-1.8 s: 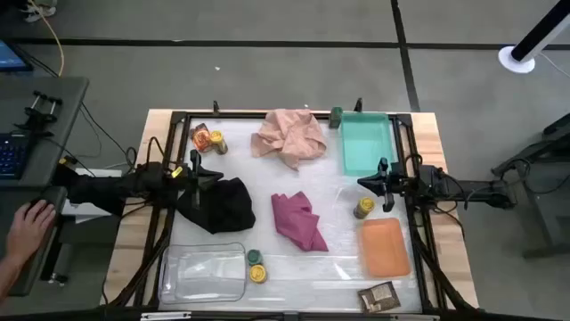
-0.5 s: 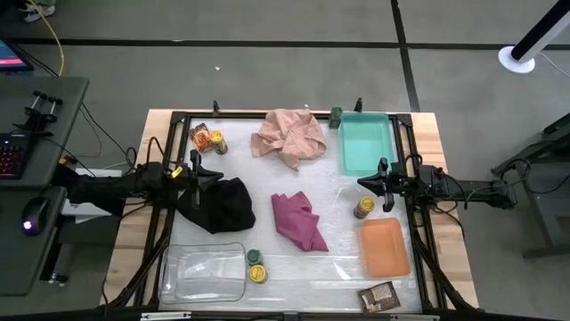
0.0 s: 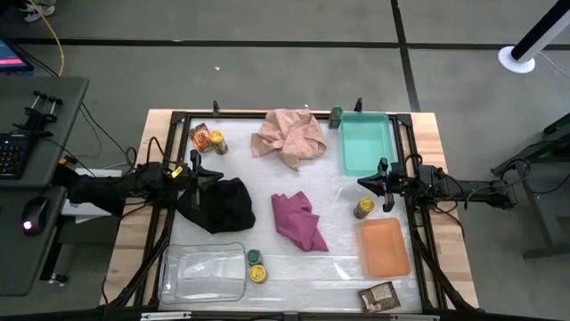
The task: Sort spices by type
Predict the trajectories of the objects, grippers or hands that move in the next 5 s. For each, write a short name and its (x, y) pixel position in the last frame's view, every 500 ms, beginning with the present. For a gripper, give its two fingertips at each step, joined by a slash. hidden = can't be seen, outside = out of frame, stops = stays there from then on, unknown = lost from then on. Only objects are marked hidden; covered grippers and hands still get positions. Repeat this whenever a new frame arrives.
robot's left gripper: (224, 175)/(224, 175) (224, 175)/(224, 175) (224, 175)/(224, 175) (224, 175)/(224, 175) (224, 175)/(224, 175) (209, 145)/(209, 145) (219, 123)/(226, 126) (211, 123)/(226, 128) (209, 131)/(224, 137) (211, 136)/(225, 142) (212, 138)/(224, 144)

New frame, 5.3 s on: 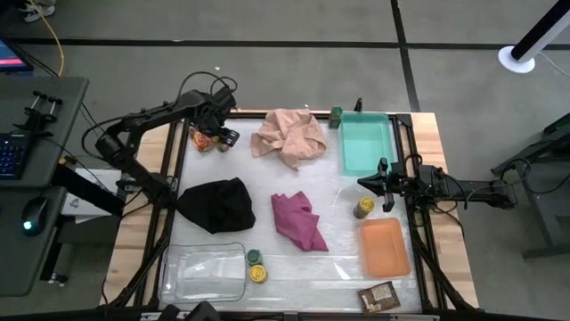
yellow-lidded spice jar: (219, 141) (222, 192) hidden hidden hidden hidden (185, 261) stops
robot's left gripper: (216, 136)/(224, 141) (218, 187)/(218, 197) (181, 251)/(175, 263) (183, 256)/(175, 267) (187, 252)/(178, 268) (187, 249)/(178, 266) (237, 257)/(224, 273) (282, 268)/(267, 288) (256, 258)/(262, 282) (253, 266)/(260, 289) (254, 267)/(260, 290)

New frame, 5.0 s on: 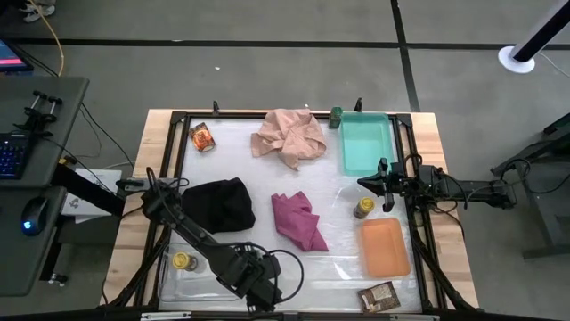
yellow-lidded spice jar: hidden hidden hidden hidden hidden hidden hidden (256, 262) (260, 250) hidden hidden
robot's left gripper: (254, 267)/(260, 290) (258, 254)/(263, 276) (255, 253)/(261, 276) (254, 258)/(260, 280) (257, 261)/(262, 283) (256, 256)/(260, 279) (253, 250)/(257, 271) (258, 241)/(262, 263) (261, 230)/(265, 251) (258, 253)/(263, 275) (261, 243)/(267, 265)

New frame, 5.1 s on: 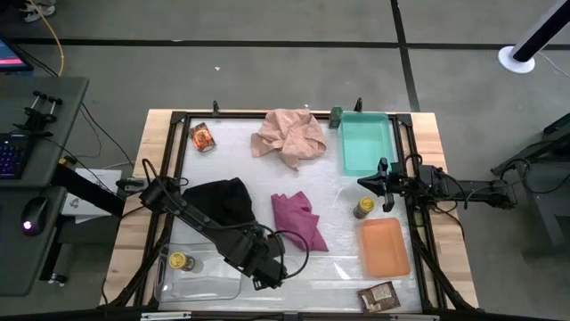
robot's left gripper: (261, 243)/(266, 264) (261, 250)/(267, 271) (261, 250)/(266, 273) (261, 244)/(265, 266) (267, 247)/(270, 269) (265, 248)/(267, 266) (263, 259)/(263, 272) (204, 263)/(207, 277) (197, 259)/(200, 272) (193, 252)/(196, 271) (211, 235)/(214, 255)

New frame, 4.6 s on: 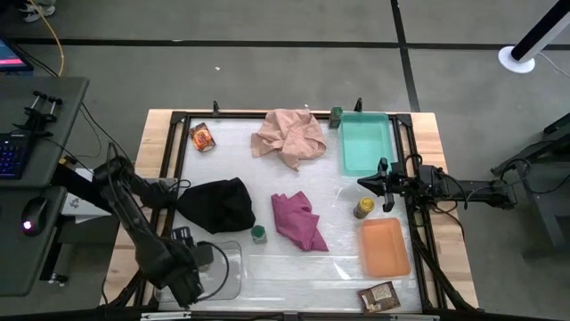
yellow-lidded spice jar: (363, 208) (363, 208) (363, 208) (363, 208) (363, 208) (363, 208) (360, 207) (339, 203) (315, 192) stops
robot's left gripper: (191, 251)/(194, 270) (226, 233)/(230, 253) (309, 177)/(309, 178) (332, 140)/(332, 140) (323, 127)/(323, 127) (313, 147)/(313, 147) (301, 159)/(301, 159) (295, 161)/(295, 161) (298, 179)/(298, 179) (308, 176)/(308, 183) (319, 175)/(319, 196)
robot's right gripper: (357, 181)/(357, 181) (357, 181)/(357, 181) (357, 181)/(357, 181) (357, 182)/(357, 181) (368, 173)/(368, 173) (368, 200)/(368, 200) (368, 205)/(368, 205) (341, 201)/(341, 201) (315, 188)/(315, 188) (348, 171)/(348, 171) (360, 170)/(360, 170)

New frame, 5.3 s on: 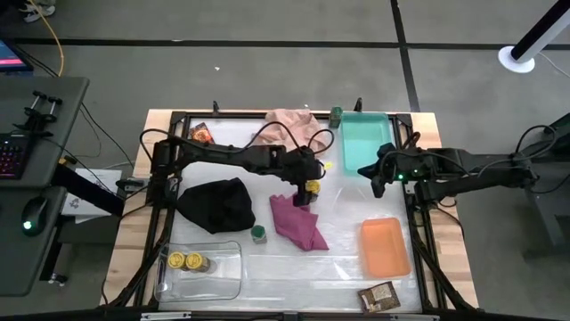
yellow-lidded spice jar: (312, 191) (313, 191) (311, 178) (254, 221) (224, 255) (217, 254) (211, 253) stops
robot's left gripper: (317, 174)/(317, 195) (317, 177)/(318, 195) (316, 168)/(316, 180) (259, 209)/(260, 222) (229, 248)/(225, 262) (215, 254)/(211, 267) (216, 245)/(211, 263) (218, 240)/(213, 263) (209, 154)/(223, 166) (196, 144)/(210, 152) (206, 136)/(214, 143)
robot's right gripper: (358, 171)/(358, 171) (358, 172)/(358, 172) (358, 171)/(358, 171) (346, 179)/(346, 179) (327, 195)/(327, 195) (321, 203)/(321, 203) (321, 205)/(321, 205) (321, 204)/(321, 204) (318, 179)/(318, 179) (319, 161)/(319, 161) (320, 157)/(320, 157)

